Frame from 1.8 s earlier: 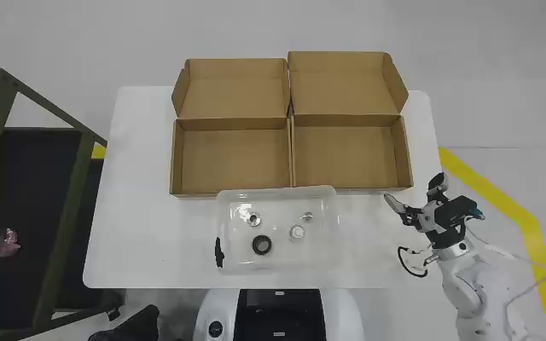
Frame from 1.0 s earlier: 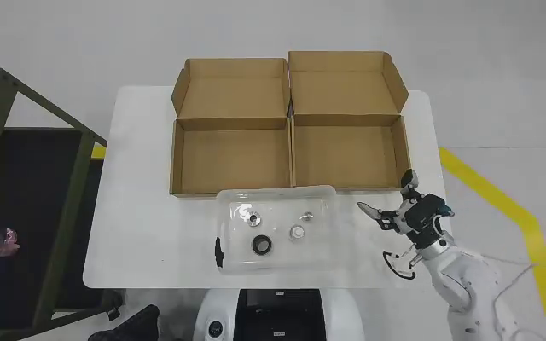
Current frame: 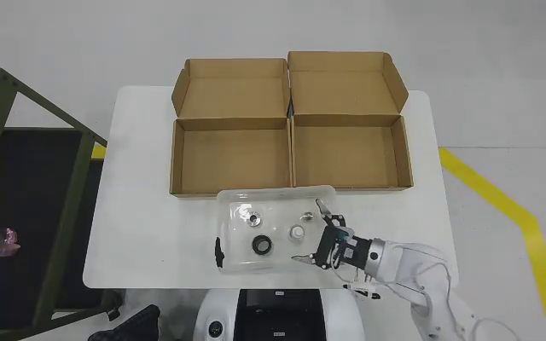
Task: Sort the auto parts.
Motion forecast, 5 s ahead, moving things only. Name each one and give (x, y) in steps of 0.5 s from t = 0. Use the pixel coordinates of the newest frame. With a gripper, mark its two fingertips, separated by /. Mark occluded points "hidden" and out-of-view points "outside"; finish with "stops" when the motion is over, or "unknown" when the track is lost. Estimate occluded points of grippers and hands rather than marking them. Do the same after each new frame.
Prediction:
white plastic bottle: (296, 233) (296, 233) (296, 233) (297, 231) (301, 213) (316, 185) (334, 168) (341, 163) (341, 156) (339, 144) (329, 141)
robot's right gripper: (292, 260)/(313, 202) (289, 259)/(307, 204) (287, 244)/(297, 214) (286, 238)/(290, 223) (289, 226)/(295, 210) (310, 185)/(316, 172) (337, 161)/(341, 152) (341, 161)/(344, 151) (335, 158)/(340, 148) (339, 136)/(351, 128) (319, 140)/(330, 132)

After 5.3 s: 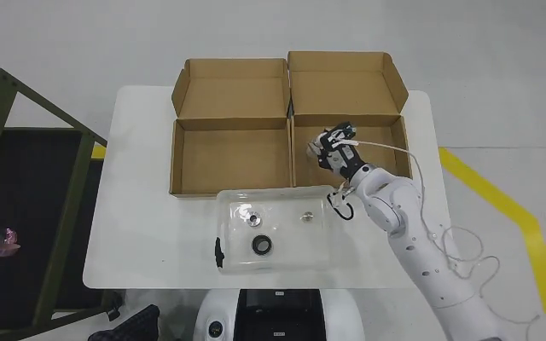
small silver-topped vial: (307, 217) (307, 217) (307, 217) (307, 217) (307, 217) (307, 217) (307, 217) hidden hidden hidden (282, 210)
robot's right gripper: (310, 143)/(321, 135) (300, 150)/(322, 134) (297, 157)/(339, 120) (291, 225)/(318, 167) (294, 249)/(309, 194) (296, 246)/(309, 193) (298, 242)/(310, 196) (298, 228)/(304, 205) (300, 220)/(301, 214) (285, 222)/(287, 215) (274, 217)/(276, 209)

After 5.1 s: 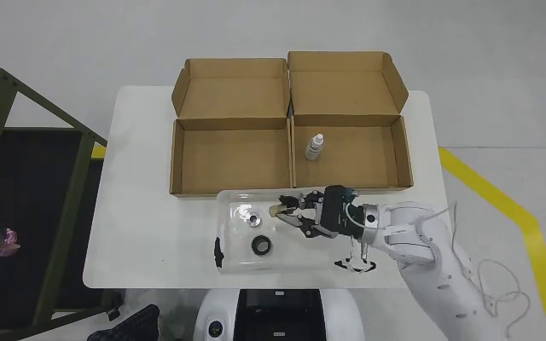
small silver-topped vial: (282, 210) (304, 182) (310, 180) (317, 177) (323, 175) (339, 163) hidden hidden hidden hidden (337, 159)
robot's right gripper: (276, 212)/(278, 203) (303, 182)/(304, 175) (325, 172)/(325, 165) (325, 172)/(325, 165) (321, 174)/(323, 166) (338, 160)/(342, 154) (333, 156)/(337, 151) (334, 156)/(338, 151) (330, 158)/(334, 153) (323, 162)/(339, 143) (323, 166)/(347, 135)

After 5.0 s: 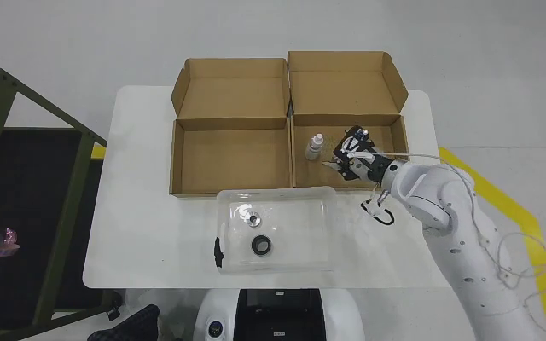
black hollow cylinder: (262, 245) (262, 245) (262, 245) (262, 245) (262, 245) (262, 245) (253, 246) (254, 243) (262, 233) (272, 222) (272, 223)
robot's right gripper: (323, 166)/(347, 135) (291, 220)/(308, 178) (269, 250)/(277, 209) (263, 261)/(267, 221) (260, 264)/(263, 225) (259, 263)/(260, 227) (256, 261)/(256, 232) (254, 258)/(254, 233) (260, 248)/(261, 223) (272, 233)/(274, 210) (273, 237)/(275, 210)

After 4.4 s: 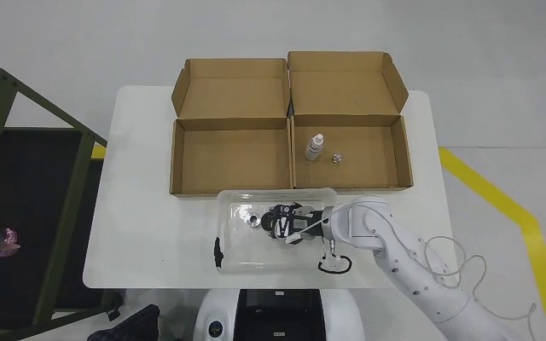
black hollow cylinder: (272, 222) (272, 223) (272, 224) (271, 225) (272, 223) (281, 206) (296, 182) (314, 170) (317, 169) (292, 170) (275, 170)
robot's right gripper: (270, 235)/(272, 211) (273, 236)/(276, 210) (270, 240)/(272, 213) (266, 239)/(267, 216) (267, 238)/(268, 211) (267, 225)/(269, 195) (288, 198)/(294, 166) (306, 186)/(312, 155) (309, 185)/(316, 154) (282, 189)/(290, 161) (262, 179)/(272, 155)

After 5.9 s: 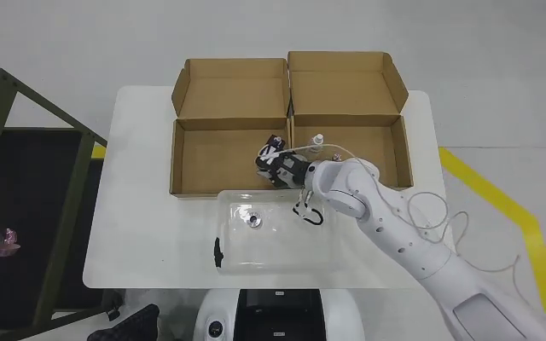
silver metal bushing: (253, 220) (253, 220) (253, 220) (253, 220) (253, 220) hidden hidden hidden hidden hidden (273, 197)
robot's right gripper: (259, 173)/(270, 154) (260, 176)/(271, 157) (258, 185)/(278, 150) (248, 185)/(273, 135) (243, 236)/(258, 176) (248, 258)/(256, 198) (250, 253)/(256, 198) (249, 244)/(254, 202) (248, 230)/(250, 215) (245, 228)/(248, 211) (259, 208)/(265, 189)

